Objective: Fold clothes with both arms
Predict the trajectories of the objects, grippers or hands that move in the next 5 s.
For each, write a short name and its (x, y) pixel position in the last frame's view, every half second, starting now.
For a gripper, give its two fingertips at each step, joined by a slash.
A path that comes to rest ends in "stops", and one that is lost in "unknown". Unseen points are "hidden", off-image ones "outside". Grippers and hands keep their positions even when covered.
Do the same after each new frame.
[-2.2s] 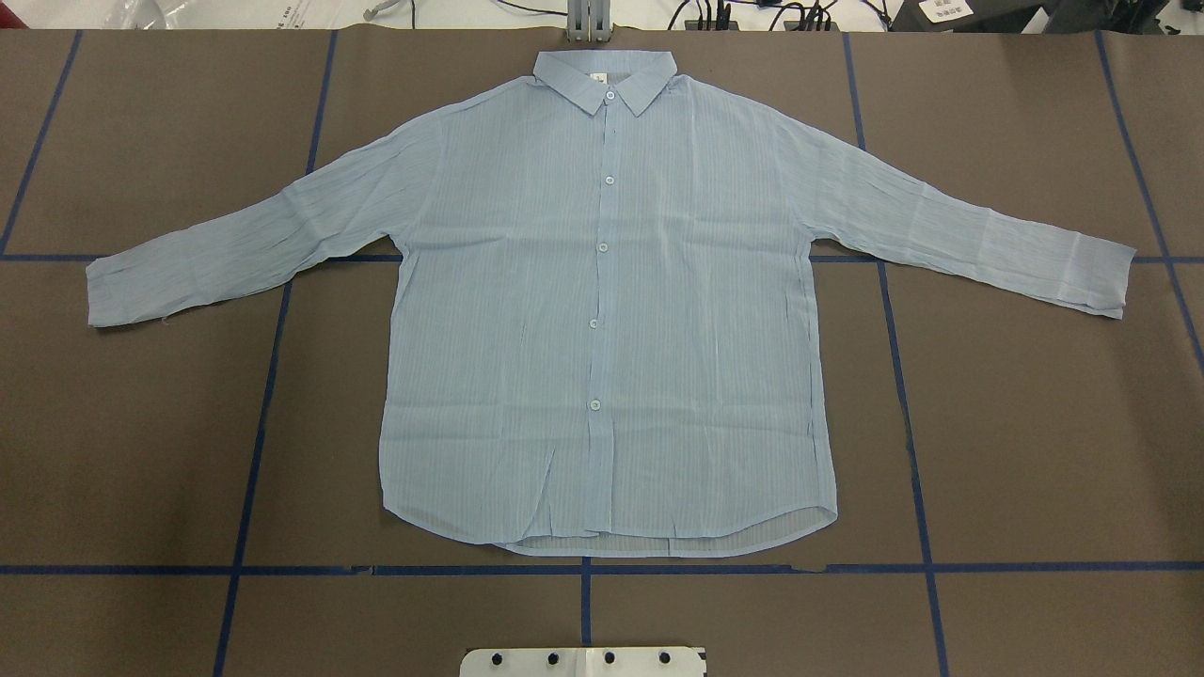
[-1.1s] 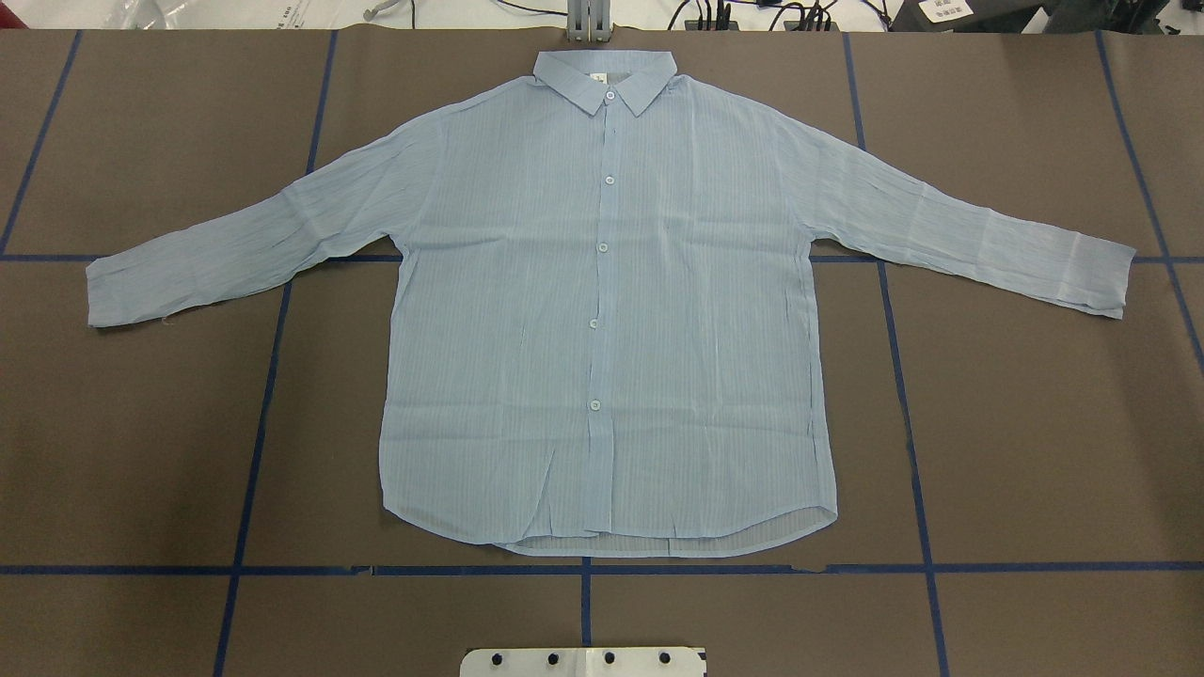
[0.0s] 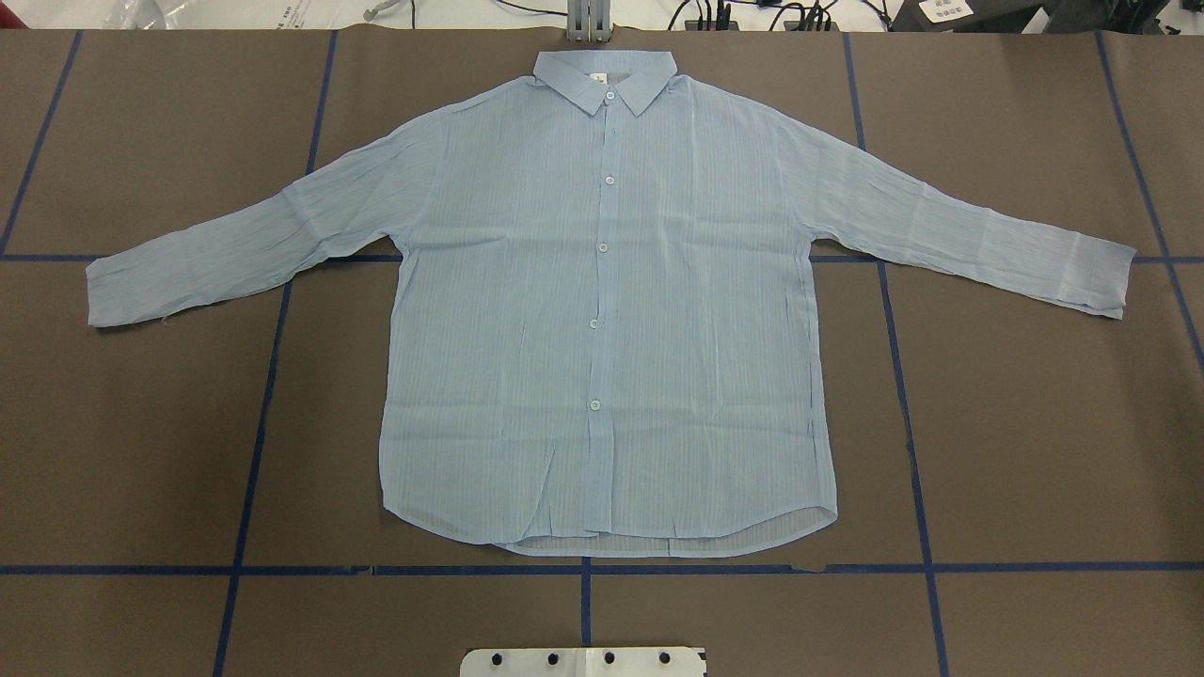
robot's right gripper: outside (1145, 264)/outside (1092, 259)/(1153, 257) (1087, 273)/(1149, 271) (1094, 284)/(1152, 283) (1096, 292)/(1148, 291) (1096, 298)/(1139, 297) (1100, 301)/(1130, 300) (1106, 301)/(1119, 300) (1095, 295)/(1099, 295) (1066, 251)/(1069, 251)

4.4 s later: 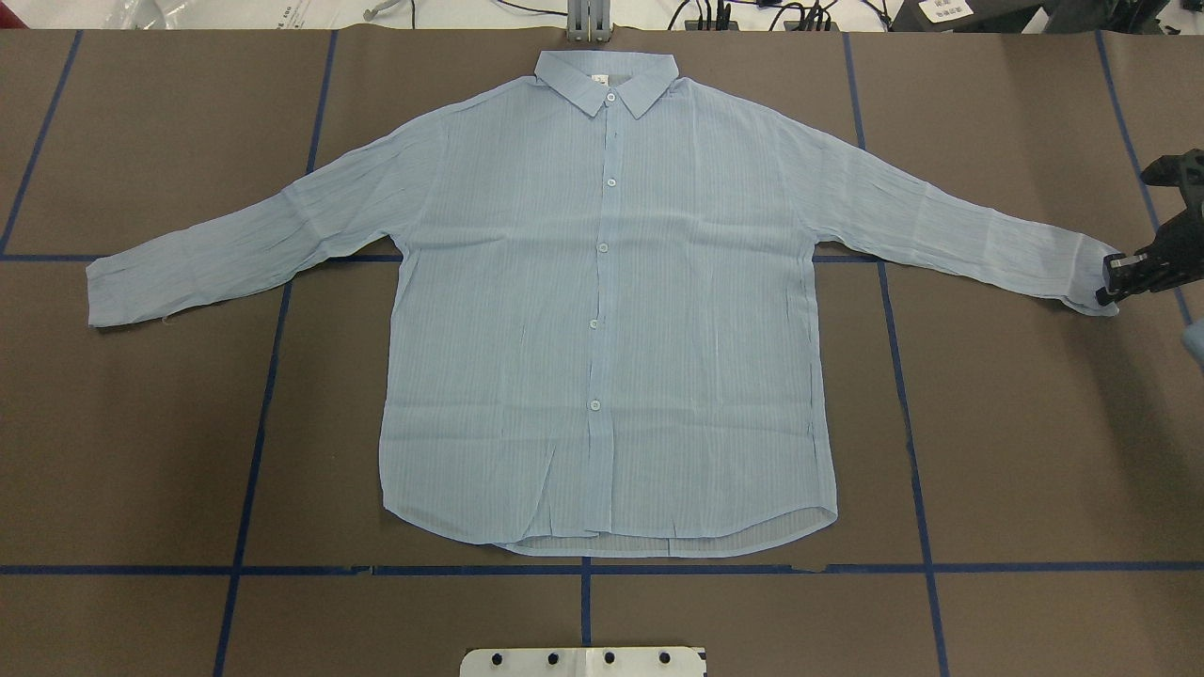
light blue button-up shirt: (608, 303) (600, 303) (591, 304) (583, 305) (571, 306) stops
robot's left gripper: outside outside outside outside outside outside outside outside outside outside outside/(62, 211)
robot's right gripper: (1100, 299)/(1106, 299) (1077, 266)/(1079, 266) (986, 184)/(989, 184) (780, 128)/(783, 128) (632, 108)/(635, 108) (570, 138)/(572, 138) (536, 166)/(539, 166) (468, 180)/(500, 172) (449, 183)/(519, 169) (499, 177)/(571, 173) (623, 179)/(693, 172)

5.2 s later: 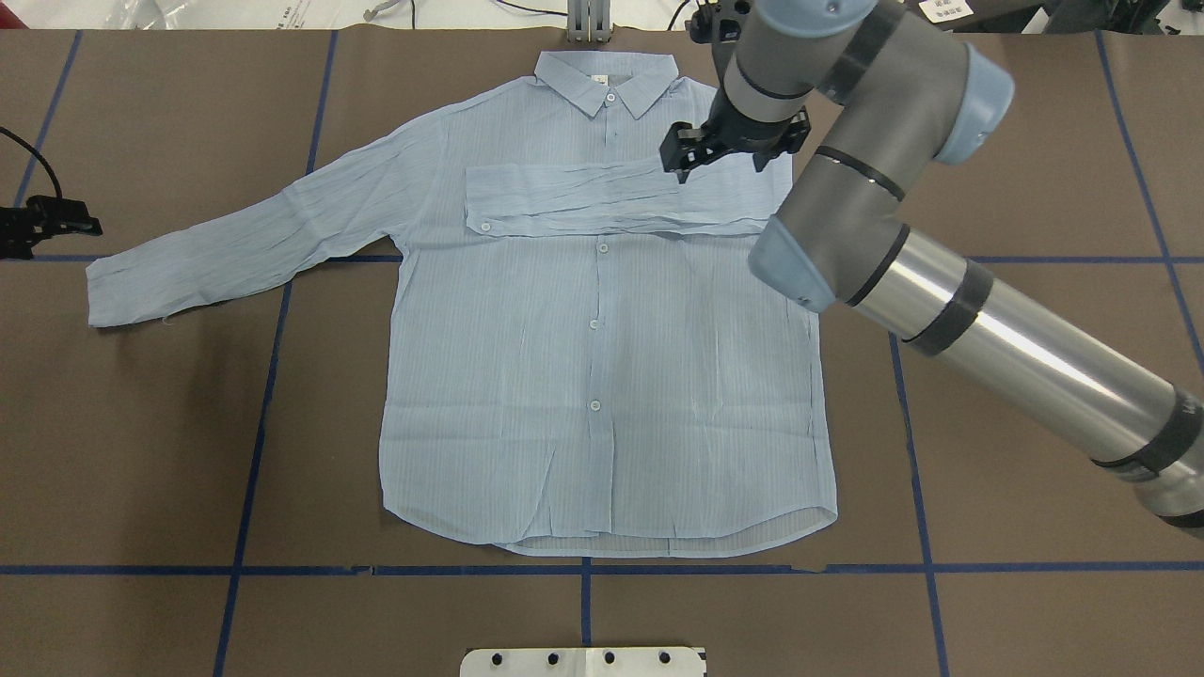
robot's left gripper: (28, 247)/(93, 227) (71, 286)/(131, 269) (68, 308)/(121, 294) (65, 317)/(111, 305) (71, 320)/(112, 309) (74, 321)/(112, 312) (78, 322)/(112, 314) (89, 323)/(107, 319) (99, 321)/(101, 320) (111, 310)/(112, 310) (142, 255)/(143, 254)
robot's right gripper: (675, 178)/(745, 167) (774, 176)/(843, 167) (783, 178)/(852, 169) (782, 180)/(851, 171) (782, 181)/(851, 172) (782, 182)/(851, 173) (783, 182)/(851, 173) (783, 181)/(852, 173) (784, 181)/(852, 172) (788, 183)/(857, 174) (815, 203)/(884, 194)

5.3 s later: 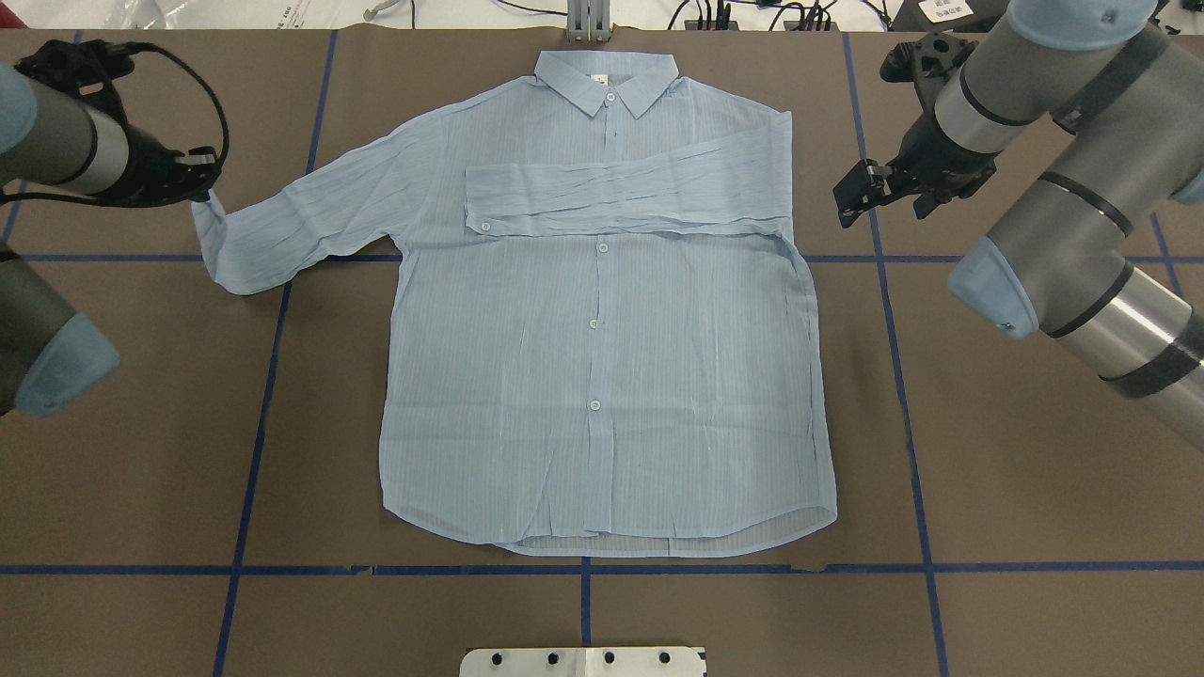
light blue button-up shirt: (581, 308) (592, 310) (602, 312) stops
robot's left gripper: (210, 186)/(211, 186) (343, 106)/(344, 105) (548, 83)/(549, 82) (627, 145)/(628, 144) (668, 172)/(668, 171) (683, 204)/(684, 204) (713, 267)/(747, 248) (646, 246)/(708, 213) (523, 252)/(586, 223) (386, 269)/(456, 251) (343, 284)/(417, 266)
robot's right gripper: (845, 223)/(914, 215) (903, 247)/(972, 235) (938, 258)/(1004, 242) (944, 262)/(1010, 246) (950, 267)/(1016, 251) (950, 268)/(1016, 252) (936, 256)/(1003, 239) (924, 240)/(991, 225) (862, 246)/(931, 245) (791, 300)/(860, 306) (777, 372)/(846, 375)

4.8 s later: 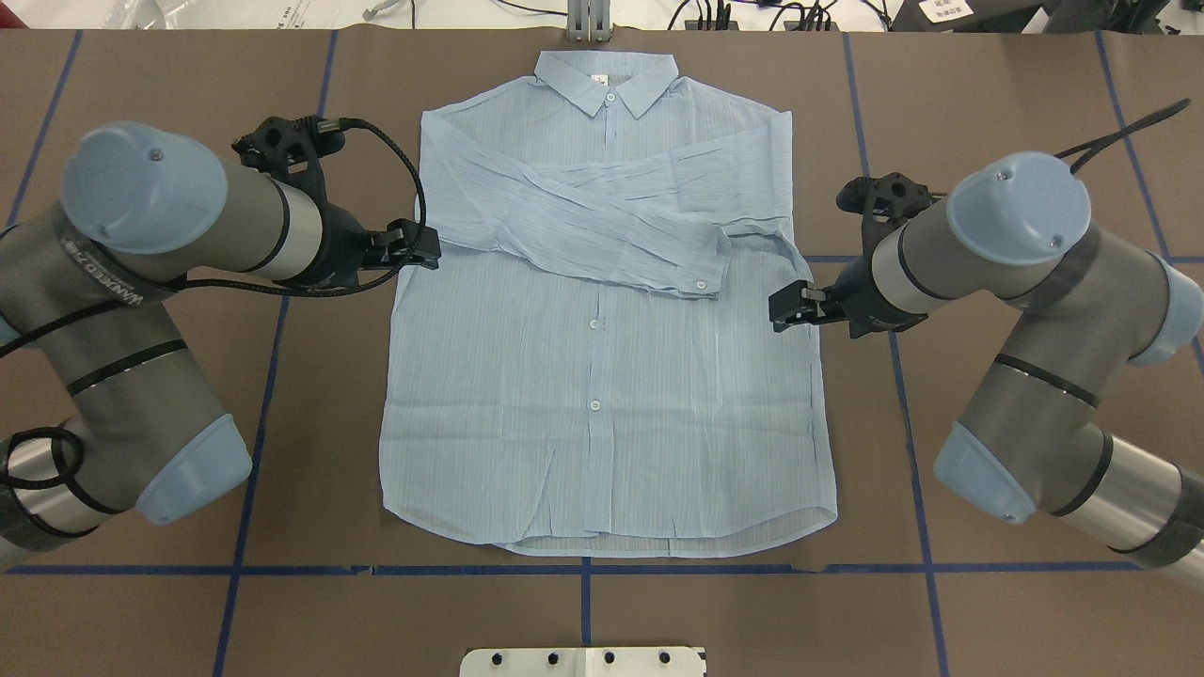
robot's left gripper: (354, 280)/(427, 263) (336, 286)/(412, 269) (335, 292)/(412, 274) (339, 291)/(416, 274) (340, 291)/(417, 273) (338, 292)/(415, 274) (337, 292)/(414, 274) (336, 292)/(414, 274) (335, 292)/(412, 275) (333, 293)/(410, 276) (337, 310)/(414, 290)
robot's right gripper: (777, 336)/(846, 341) (787, 424)/(858, 424) (798, 479)/(869, 475) (802, 493)/(869, 489) (810, 501)/(854, 498) (813, 507)/(847, 505) (814, 510)/(848, 508) (817, 511)/(850, 509) (818, 513)/(847, 511) (825, 514)/(825, 514) (819, 500)/(820, 500)

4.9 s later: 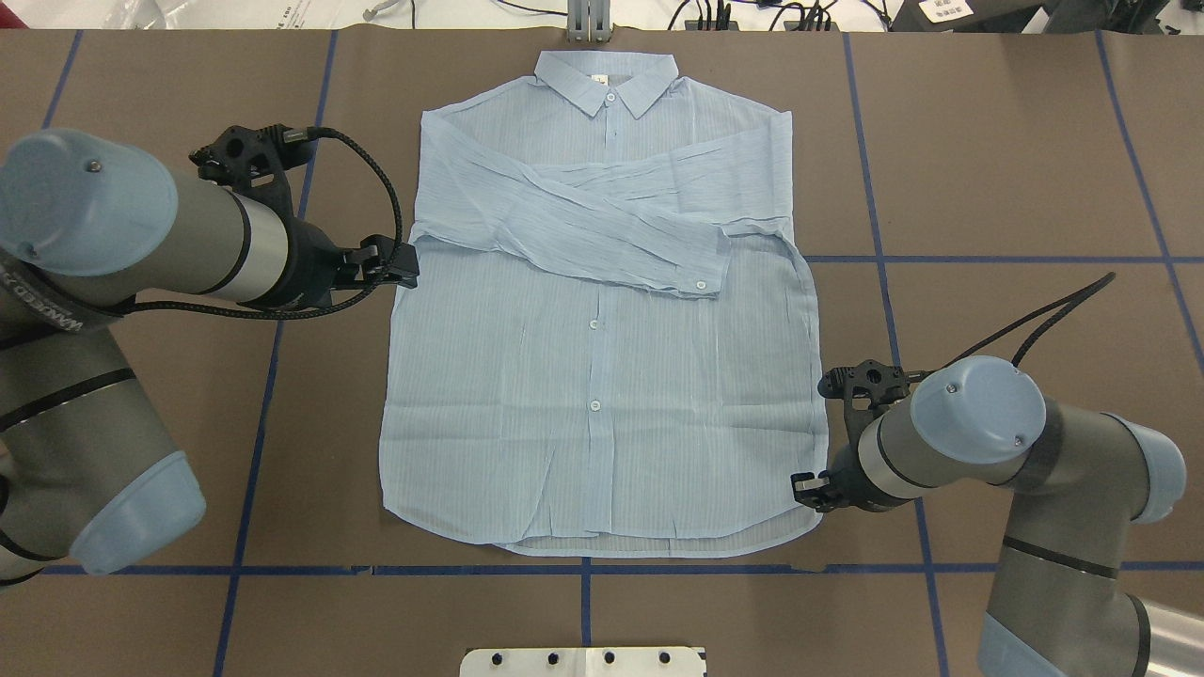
robot's left gripper: (335, 301)/(412, 282) (377, 427)/(451, 401) (370, 470)/(441, 447) (366, 478)/(431, 457) (370, 484)/(423, 467) (373, 482)/(424, 471) (374, 483)/(426, 475) (365, 488)/(415, 481) (368, 495)/(412, 490) (375, 499)/(410, 494) (383, 499)/(405, 496)
robot's right gripper: (819, 504)/(820, 504) (823, 476)/(823, 476) (821, 466)/(821, 466) stops

